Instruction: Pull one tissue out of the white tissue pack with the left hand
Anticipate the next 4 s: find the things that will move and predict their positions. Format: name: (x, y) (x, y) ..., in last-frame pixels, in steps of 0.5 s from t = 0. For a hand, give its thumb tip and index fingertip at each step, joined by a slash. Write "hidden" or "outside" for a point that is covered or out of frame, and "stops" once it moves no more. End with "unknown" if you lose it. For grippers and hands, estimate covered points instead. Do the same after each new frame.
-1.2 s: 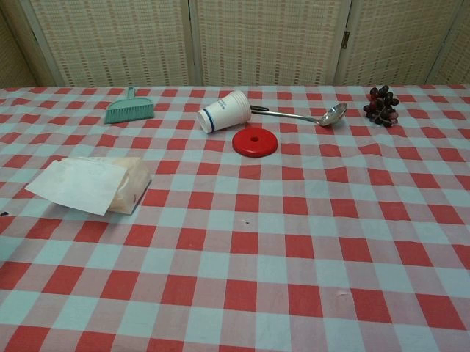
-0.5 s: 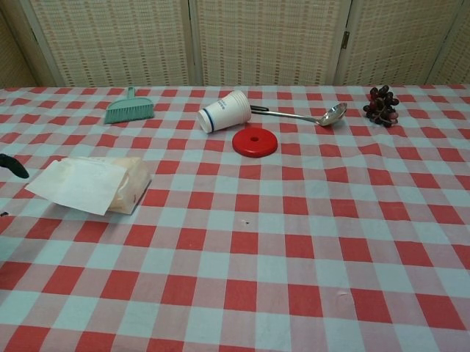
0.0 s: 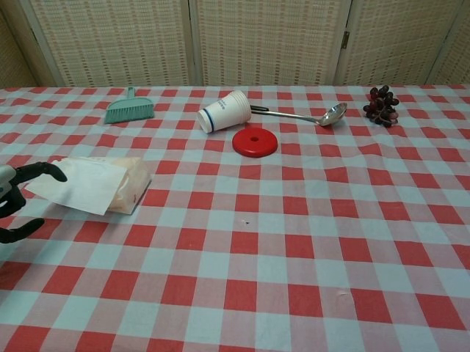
white tissue: (79, 185) (82, 186) (84, 183) (87, 181) (90, 166) (102, 144) (114, 122) (110, 111) (119, 107)
left robot hand: (43, 221)/(65, 180) (69, 218)/(83, 189) (79, 212)/(94, 184) (76, 197)/(77, 191) (85, 164)/(85, 157) (106, 126)/(107, 119) (121, 93)/(124, 85) (112, 74)/(112, 68) (111, 79)/(110, 76)

